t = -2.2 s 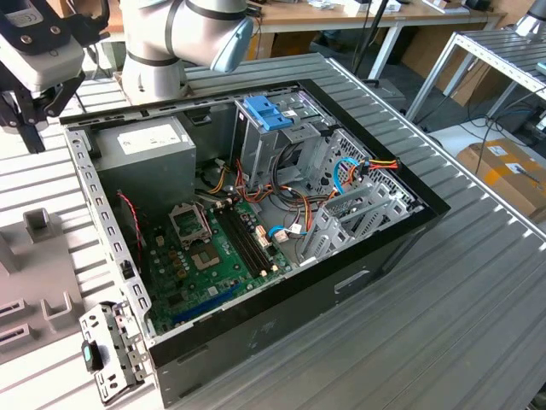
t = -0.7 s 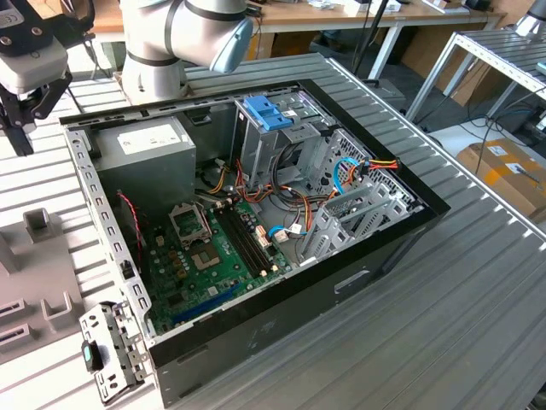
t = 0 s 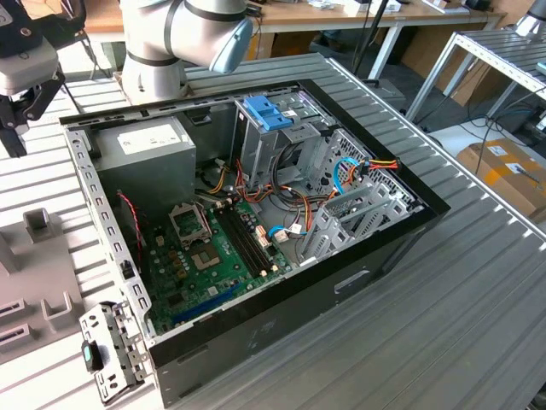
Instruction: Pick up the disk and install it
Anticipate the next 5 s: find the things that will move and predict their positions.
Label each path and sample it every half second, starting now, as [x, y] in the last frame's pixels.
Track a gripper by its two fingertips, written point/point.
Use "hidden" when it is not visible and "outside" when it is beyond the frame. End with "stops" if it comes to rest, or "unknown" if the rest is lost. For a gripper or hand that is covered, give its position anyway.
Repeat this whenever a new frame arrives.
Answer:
gripper: [24, 156]/[23, 156] [19, 157]/[18, 157] [13, 159]/[12, 159] [7, 160]/[7, 160] [1, 161]/outside outside outside outside outside outside outside

